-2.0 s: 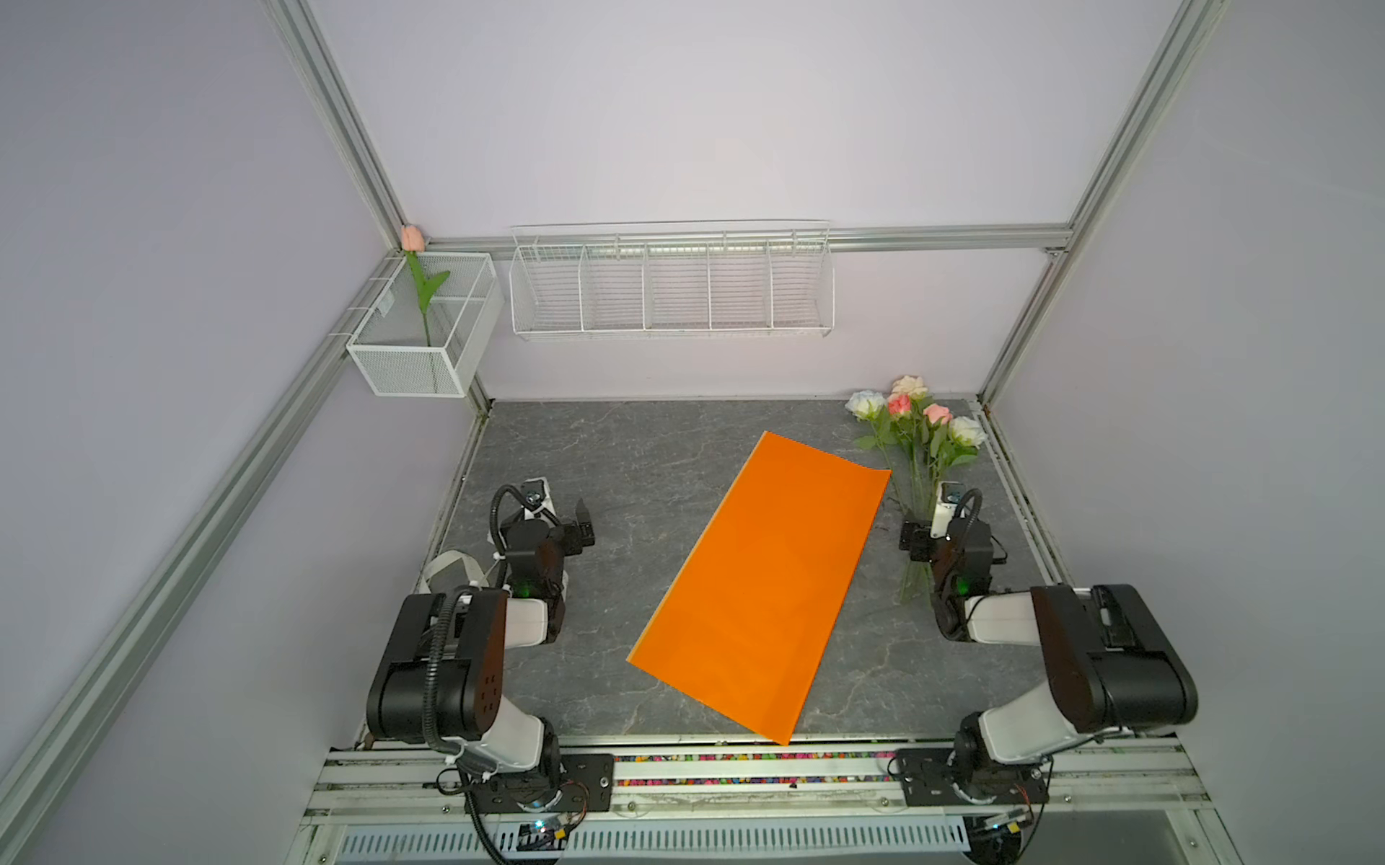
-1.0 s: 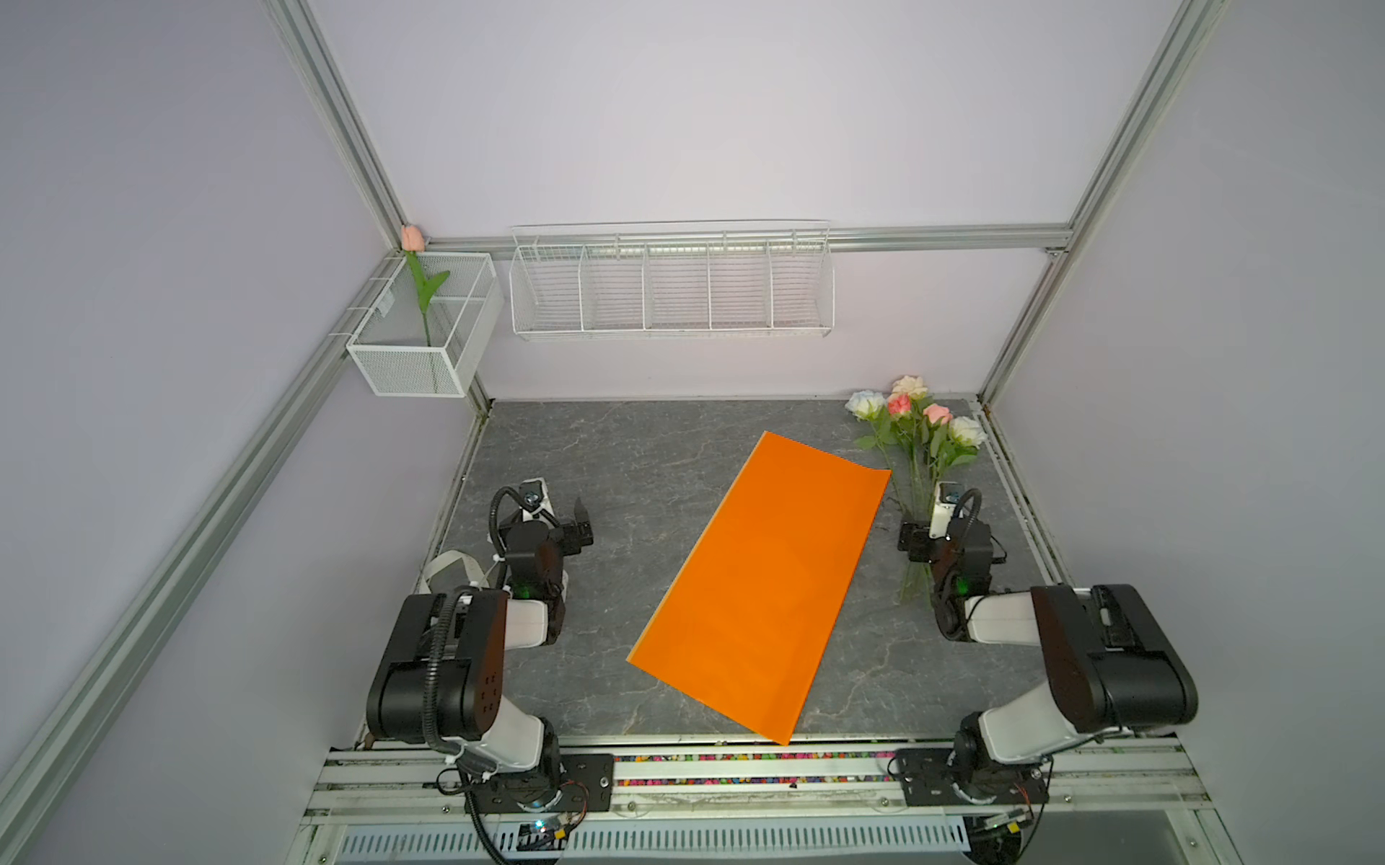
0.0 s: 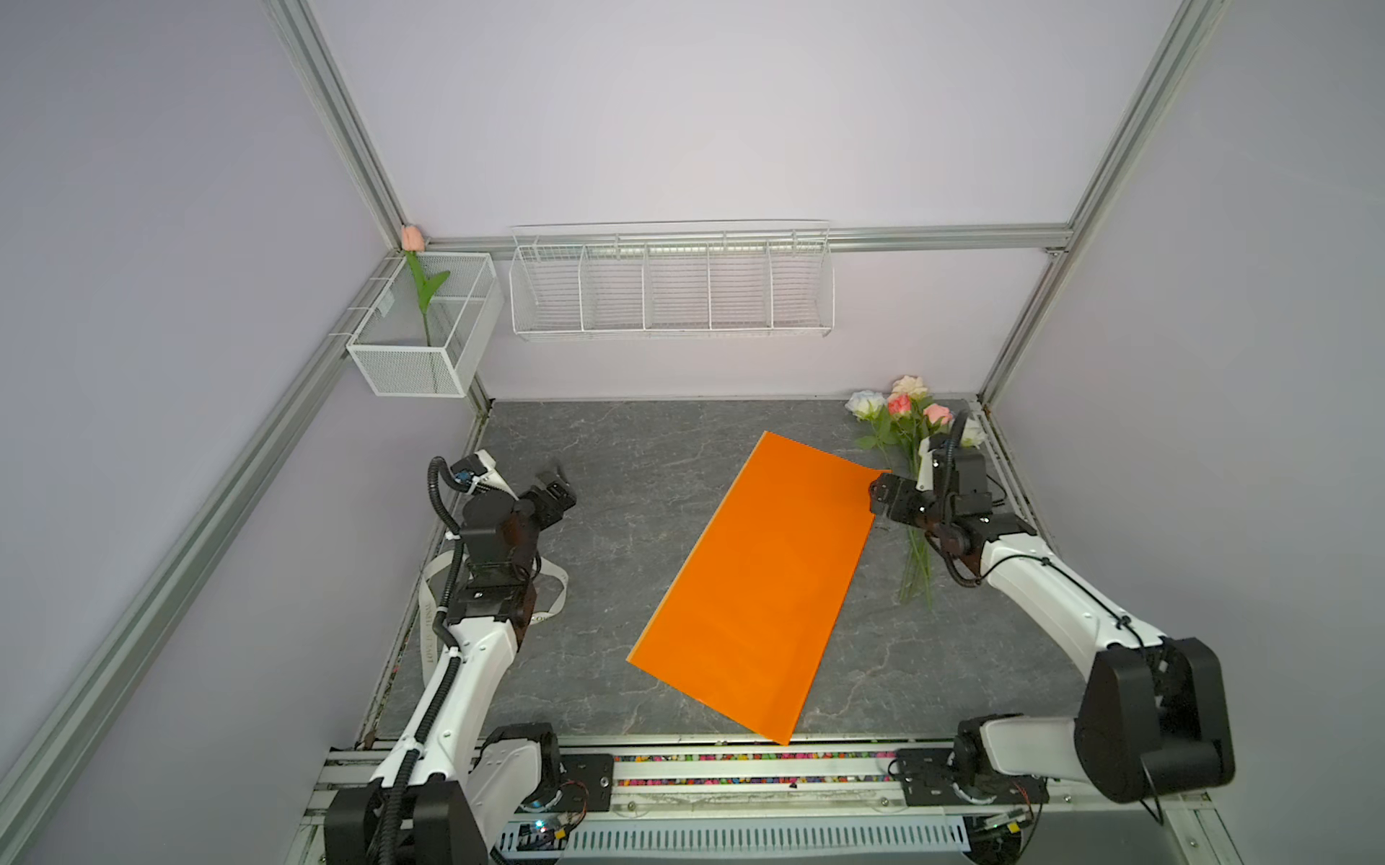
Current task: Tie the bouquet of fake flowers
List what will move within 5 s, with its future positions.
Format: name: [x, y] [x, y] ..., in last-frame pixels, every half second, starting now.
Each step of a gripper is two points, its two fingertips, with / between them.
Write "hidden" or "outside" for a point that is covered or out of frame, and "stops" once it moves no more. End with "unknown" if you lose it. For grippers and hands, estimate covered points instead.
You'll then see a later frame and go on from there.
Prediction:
orange wrapping paper: [764, 580] [764, 580] [727, 572] [717, 560] stops
robot's left gripper: [508, 491]/[556, 463] [558, 531]/[598, 504] [580, 551]/[618, 524] [591, 559]/[630, 534] [595, 564]/[630, 541] [557, 590]/[593, 562] [550, 592]/[586, 563] [550, 591]/[586, 563] [553, 591]/[589, 563] [576, 593]/[610, 566] [643, 620]/[666, 595]
robot's right gripper: [872, 486]/[919, 499] [839, 556]/[864, 567] [806, 542]/[811, 542] [769, 503]/[772, 502] [775, 495]/[798, 487] [688, 644]/[708, 620] [675, 679]/[694, 651] [675, 679]/[689, 663] [676, 674]/[687, 662] [682, 671]/[689, 664] [688, 662]/[695, 657]

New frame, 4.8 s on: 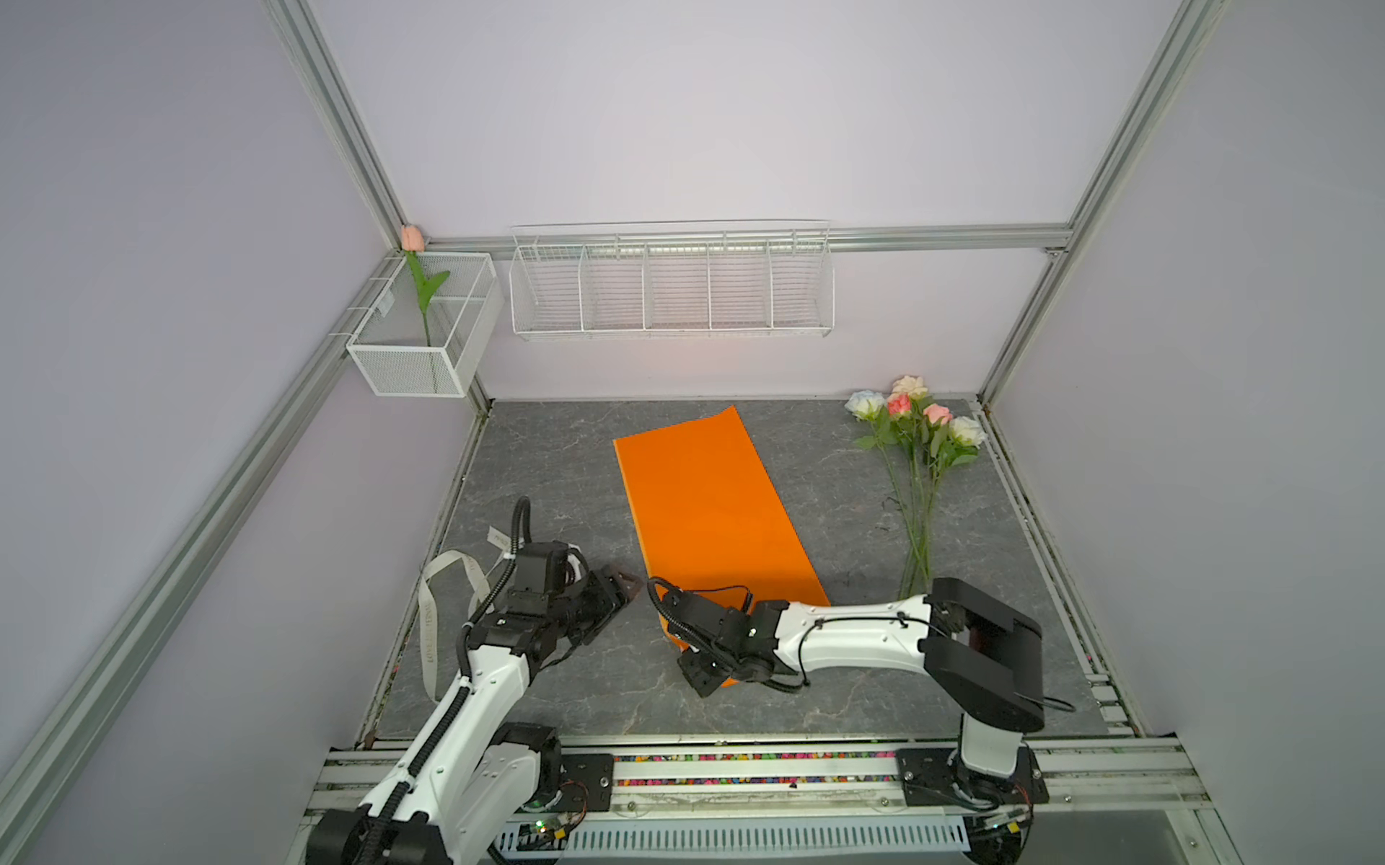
robot's left gripper: [615, 609]/[640, 582] [655, 644]/[674, 620] [671, 643]/[682, 629] [672, 641]/[680, 630] [673, 639]/[675, 638] [670, 640]/[671, 639] [664, 643]/[666, 642] [642, 640]/[643, 639] [641, 652]/[643, 651] [643, 664]/[644, 662] [628, 685]/[648, 665]
robot's right gripper: [689, 667]/[696, 661] [689, 663]/[696, 658] [687, 662]/[694, 657] [686, 663]/[693, 657] [685, 662]/[692, 656] [688, 656]/[693, 652] [709, 639]/[710, 639] [770, 572]/[772, 571] [891, 556]/[892, 556] [910, 549]/[911, 549] [900, 525]/[906, 526]

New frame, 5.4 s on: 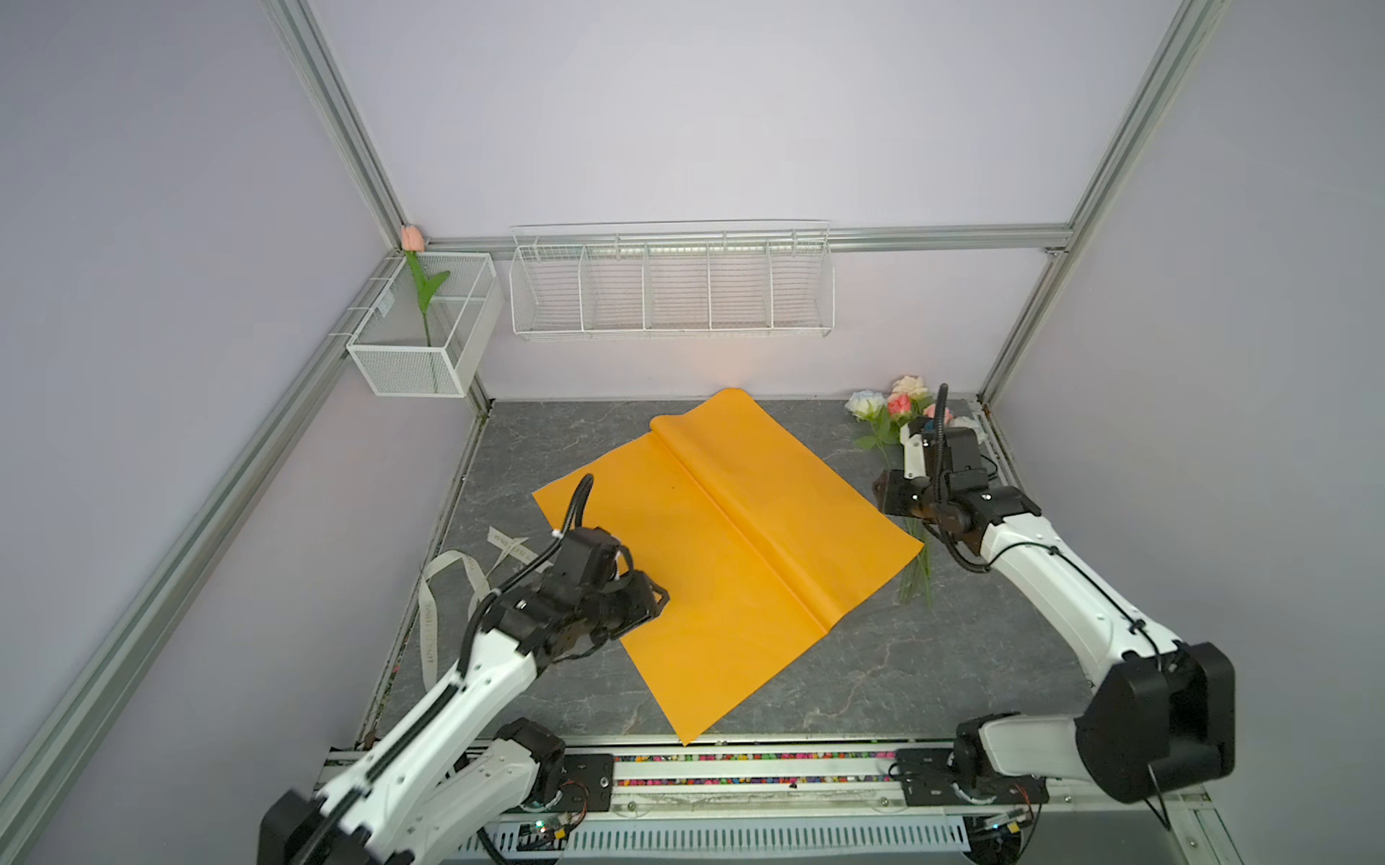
bluish white rose: [894, 471] [894, 471] [894, 471] [894, 471] [894, 471] [894, 471] [895, 471] [898, 470] [922, 452] [853, 486] [775, 513]
robot's left gripper: [645, 609]/[666, 597] [679, 590]/[695, 584] [685, 624]/[700, 618] [697, 636]/[712, 628] [696, 628]/[713, 621] [676, 593]/[694, 583] [674, 585]/[693, 576] [672, 595]/[691, 587] [667, 624]/[686, 615] [664, 639]/[682, 628] [633, 609]/[651, 598]
robot's right gripper: [873, 487]/[892, 489] [749, 534]/[759, 534] [751, 535]/[761, 535] [751, 536]/[761, 536] [775, 511]/[794, 510] [899, 474]/[912, 477] [890, 473]/[903, 473] [894, 476]/[895, 476] [946, 423]/[947, 423] [874, 493]/[875, 493] [717, 502]/[719, 502]

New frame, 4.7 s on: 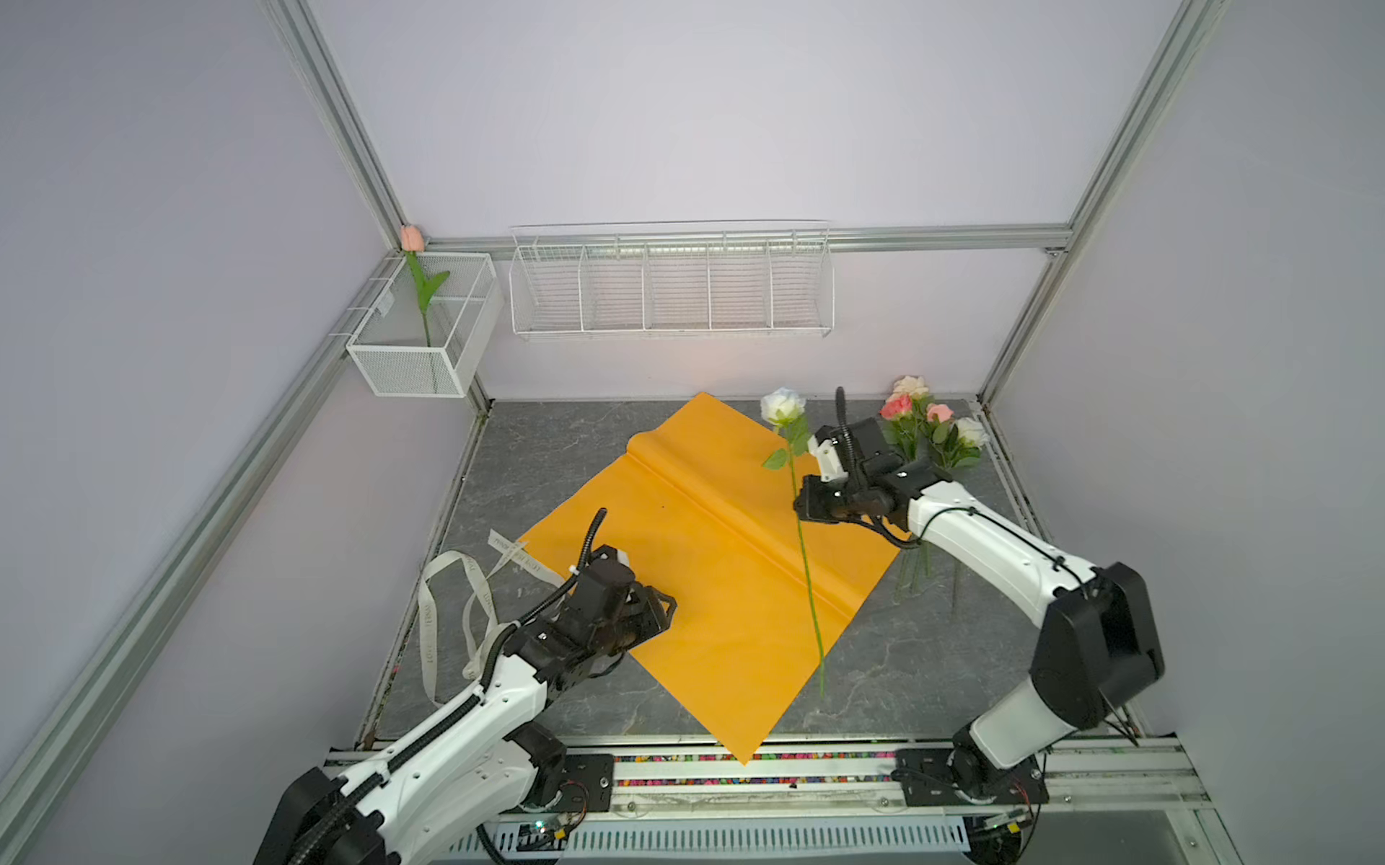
bluish white rose: [799, 515] [759, 513] [720, 511] [705, 507] [701, 504] [708, 506] stops
cream rose: [918, 467] [918, 467] [918, 467] [918, 467] [918, 467] [918, 467] [918, 467] [918, 467] [873, 483] [829, 499] [785, 505]
robot's left gripper: [655, 614]/[673, 603] [633, 598]/[650, 588] [648, 610]/[663, 603] [653, 621]/[665, 615] [650, 626]/[663, 620] [651, 612]/[666, 605] [680, 592]/[696, 585] [689, 586]/[706, 579] [686, 585]/[703, 578] [664, 579]/[683, 571] [626, 583]/[645, 571]
robot's right gripper: [797, 505]/[798, 505] [709, 495]/[711, 495] [709, 497]/[710, 497] [702, 488]/[704, 489] [697, 496]/[702, 496] [711, 473]/[730, 473] [923, 480]/[941, 487] [916, 469]/[932, 472] [932, 462]/[934, 462] [857, 494]/[858, 494] [690, 499]/[692, 499]

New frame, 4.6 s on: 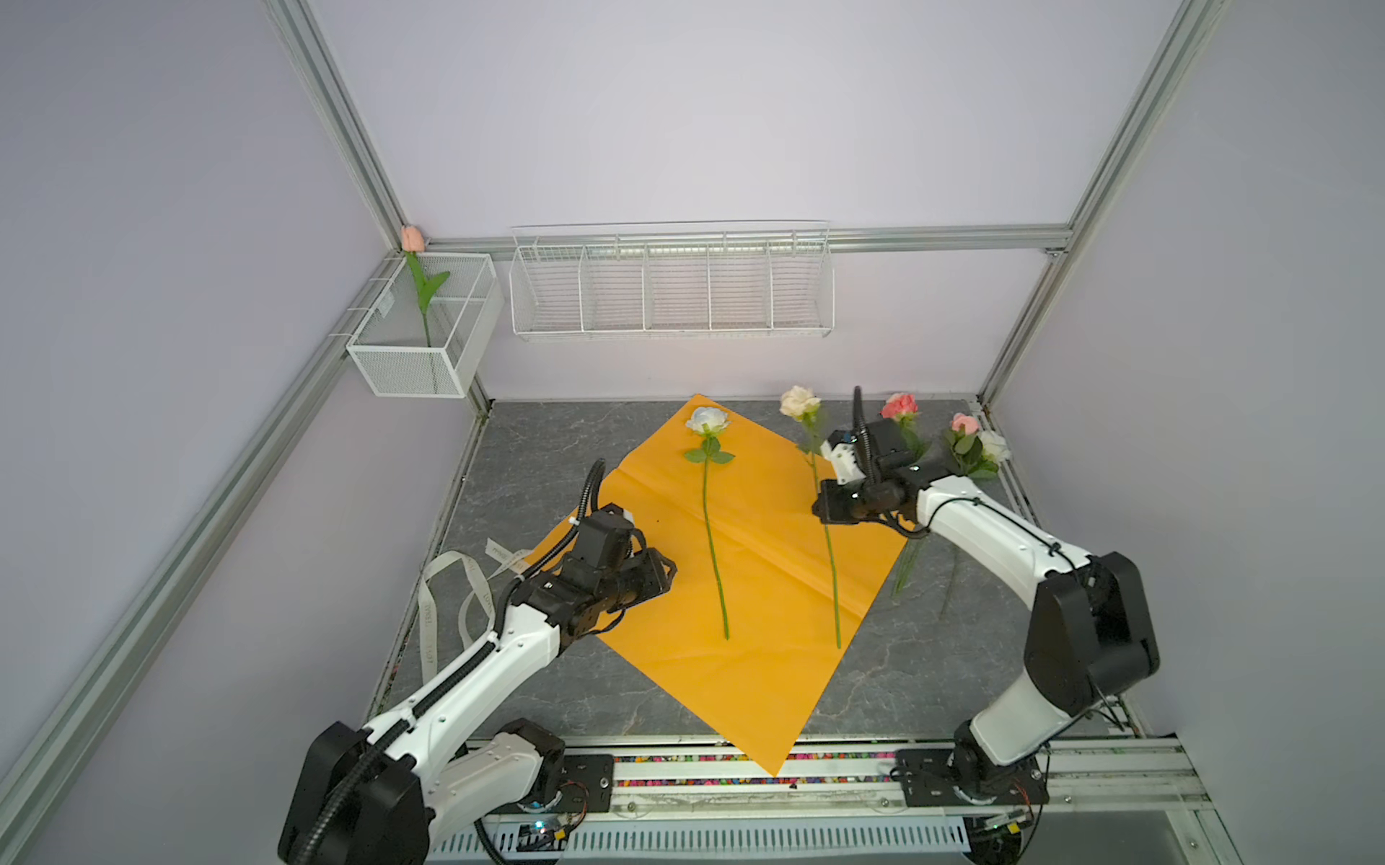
cream rose: [820, 502] [776, 506] [732, 510] [688, 515] stops
coral pink rose: [911, 484] [911, 484] [911, 484] [911, 484] [911, 484] [911, 484] [911, 484] [925, 471] [883, 474] [776, 511] [742, 513]
robot's left gripper: [655, 576]/[674, 567] [627, 583]/[645, 571] [631, 587]/[649, 576] [633, 588]/[652, 577] [683, 578]/[704, 570] [730, 556]/[752, 549] [734, 556]/[756, 549] [730, 557]/[752, 551] [680, 552]/[705, 543] [632, 567]/[657, 553] [629, 571]/[654, 557]
robot's right gripper: [816, 509]/[817, 509] [682, 498]/[683, 498] [683, 517]/[686, 517] [685, 521]/[698, 520] [878, 471]/[896, 476] [917, 475]/[933, 479] [905, 474]/[915, 476] [923, 471]/[925, 471] [905, 474]/[907, 474] [750, 492]/[752, 492] [709, 489]/[713, 489]

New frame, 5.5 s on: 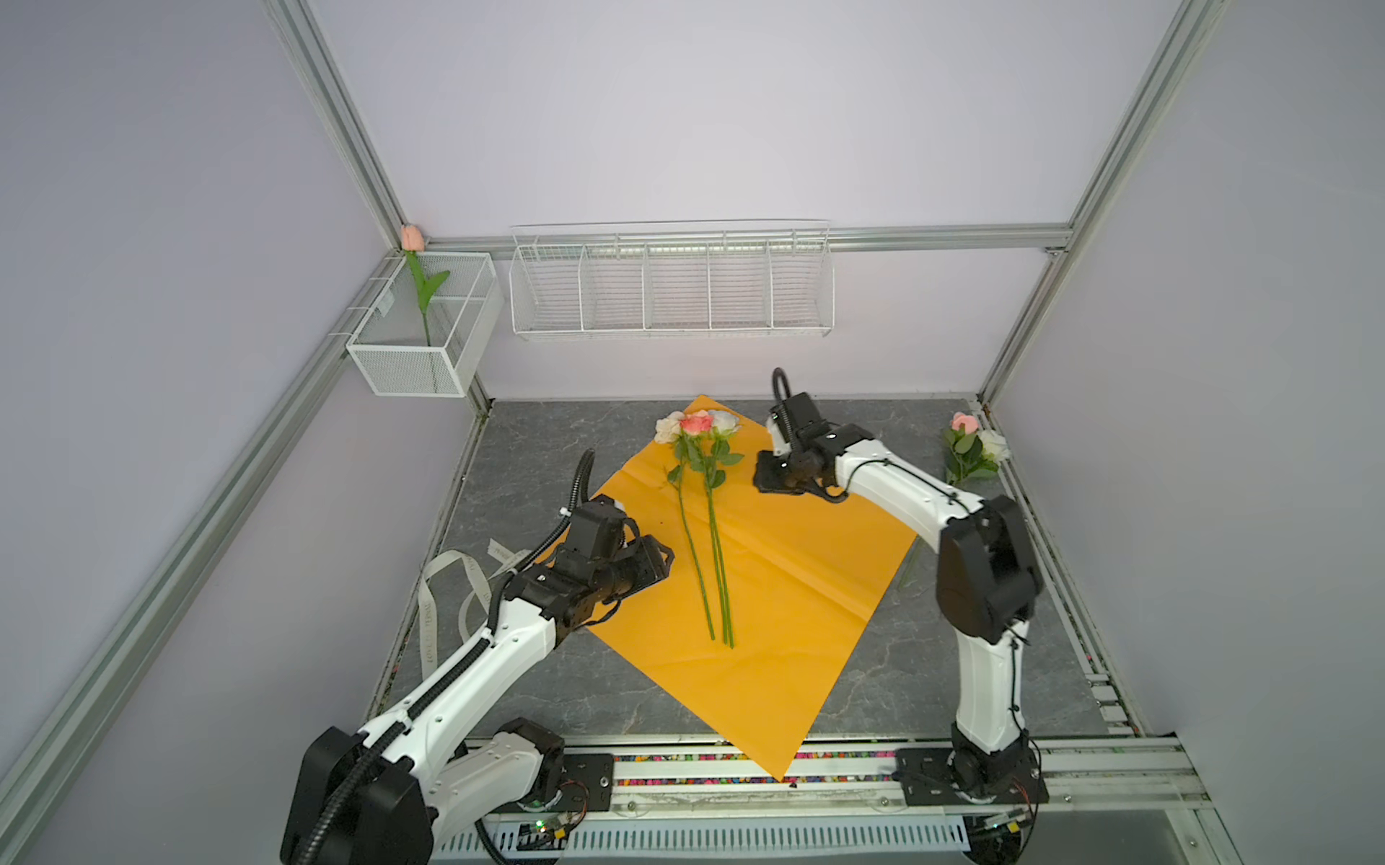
light pink rose: [959, 504] [959, 504] [931, 505] [861, 508] [791, 511] [745, 510] [736, 505] stops
ivory white rose: [950, 497] [950, 497] [951, 498] [952, 498] [954, 499] [954, 500] [954, 500] [954, 500] [956, 501] [963, 507] [921, 493]
robot's left gripper: [647, 567]/[671, 555] [740, 557]/[765, 551] [756, 554]/[781, 549] [753, 556]/[779, 550] [650, 530]/[688, 516] [614, 566]/[654, 548] [625, 565]/[665, 548] [713, 550]/[750, 541] [778, 543]/[817, 539] [783, 544]/[825, 543] [691, 527]/[737, 517]
robot's right gripper: [756, 481]/[772, 482] [946, 494]/[963, 500] [955, 496]/[969, 501] [958, 505]/[959, 506] [823, 480]/[825, 480] [734, 494]/[736, 494] [727, 504]/[743, 503] [904, 474]/[926, 482] [936, 496]/[956, 505] [948, 499]/[954, 501] [940, 502]/[941, 502]

